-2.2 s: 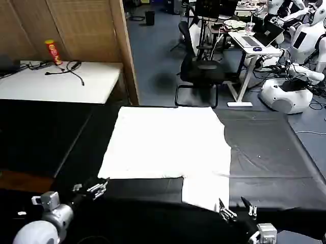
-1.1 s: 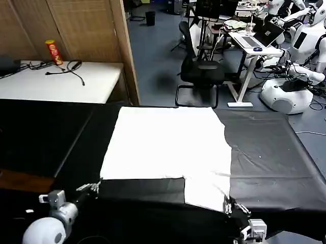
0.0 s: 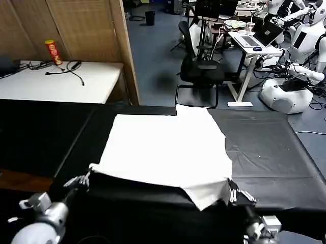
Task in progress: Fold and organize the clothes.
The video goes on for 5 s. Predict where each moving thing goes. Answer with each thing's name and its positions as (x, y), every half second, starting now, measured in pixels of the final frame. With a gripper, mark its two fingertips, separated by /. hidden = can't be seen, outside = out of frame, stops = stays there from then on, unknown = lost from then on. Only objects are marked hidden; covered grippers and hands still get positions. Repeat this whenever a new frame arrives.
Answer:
white T-shirt: (169, 152) (169, 147) (168, 142) (168, 142) (168, 142) (168, 146) (168, 156) (162, 164) stops
robot's left gripper: (94, 164)/(94, 164) (104, 155)/(104, 155) (98, 149)/(114, 148) (99, 152)/(116, 152) (104, 163)/(107, 162) (107, 167)/(107, 167) (87, 182)/(105, 182) (74, 196)/(94, 196) (82, 152)/(100, 152) (98, 129)/(112, 128) (100, 131)/(113, 129)
robot's right gripper: (227, 163)/(227, 163) (222, 140)/(222, 140) (210, 143)/(225, 141) (217, 157)/(234, 155) (222, 165)/(232, 164) (232, 173)/(232, 173) (231, 190)/(237, 190) (221, 188)/(241, 185) (217, 135)/(234, 134) (205, 122)/(219, 121) (201, 123)/(215, 123)

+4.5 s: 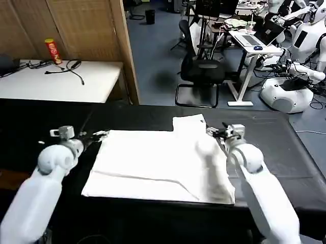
white T-shirt: (162, 164) (162, 164) (162, 164) (162, 164) (162, 163) (160, 165) (158, 169) (159, 176) stops
robot's left gripper: (98, 129)/(112, 128) (100, 131)/(113, 129) (108, 131)/(110, 130) (112, 131)/(112, 131) (107, 126)/(107, 126) (103, 127)/(103, 127) (96, 137)/(96, 137) (92, 156)/(92, 156) (81, 173)/(99, 175) (85, 158)/(102, 159) (91, 158)/(106, 156)
robot's right gripper: (205, 122)/(219, 121) (201, 123)/(215, 123) (202, 125)/(211, 125) (207, 125)/(207, 125) (209, 119)/(209, 119) (217, 122)/(217, 122) (222, 141)/(222, 141) (226, 167)/(226, 167) (216, 176)/(233, 172) (217, 150)/(234, 149) (208, 147)/(224, 146)

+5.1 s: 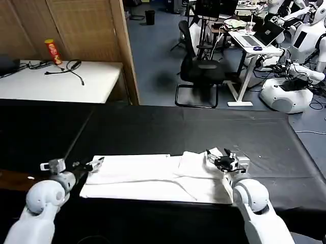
white T-shirt: (159, 177) (159, 177) (160, 175) (160, 173) (160, 173) (161, 173) (144, 172) (133, 170) (141, 170) (149, 171) (151, 172)
robot's left gripper: (95, 158)/(103, 157) (100, 158)/(100, 158) (94, 151)/(109, 148) (88, 146)/(104, 144) (90, 165)/(105, 163) (102, 168)/(102, 168) (91, 163)/(91, 163) (67, 156)/(67, 156) (117, 153)/(117, 153) (159, 155)/(159, 155) (163, 158)/(180, 160)
robot's right gripper: (209, 147)/(223, 146) (215, 148)/(216, 148) (213, 148)/(227, 149) (220, 147)/(237, 147) (223, 152)/(241, 151) (220, 150)/(238, 149) (221, 150)/(240, 149) (220, 152)/(238, 152) (225, 154)/(244, 155) stops

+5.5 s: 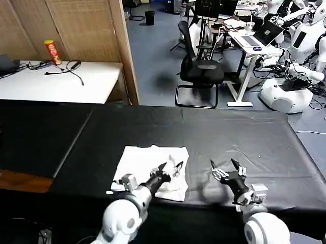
white T-shirt: (151, 172) (151, 172) (151, 172) (151, 172) (152, 172) (144, 170) (95, 158) (112, 160) (127, 163) (129, 165) (132, 165)
robot's left gripper: (171, 164)/(186, 163) (125, 153)/(142, 154) (113, 156)/(130, 157) (116, 160)/(124, 158) (122, 164)/(128, 163) (119, 160)/(119, 160) (80, 140)/(80, 140) (97, 131)/(97, 131) (153, 153)/(171, 160) (140, 143)/(158, 150) (128, 144)/(146, 150)
robot's right gripper: (211, 157)/(229, 156) (176, 157)/(192, 152) (185, 157)/(202, 153) (193, 158)/(211, 156) (193, 157)/(211, 155) (195, 156)/(214, 154) (196, 155)/(214, 153) (195, 159)/(214, 156) (185, 163)/(202, 161) (159, 164)/(175, 161) (164, 166)/(165, 165)

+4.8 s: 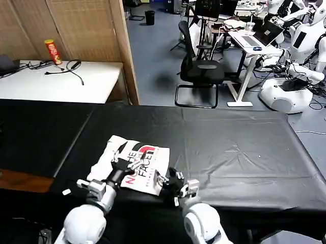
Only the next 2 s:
white T-shirt: (129, 165) (137, 165) (156, 163) stops
robot's left gripper: (132, 144)/(151, 150) (125, 146)/(143, 151) (117, 149)/(135, 153) (109, 156)/(128, 160) (103, 175)/(123, 178)
robot's right gripper: (158, 167)/(168, 165) (171, 164)/(171, 164) (183, 157)/(198, 156) (199, 156)/(217, 154) (211, 176)/(232, 174)

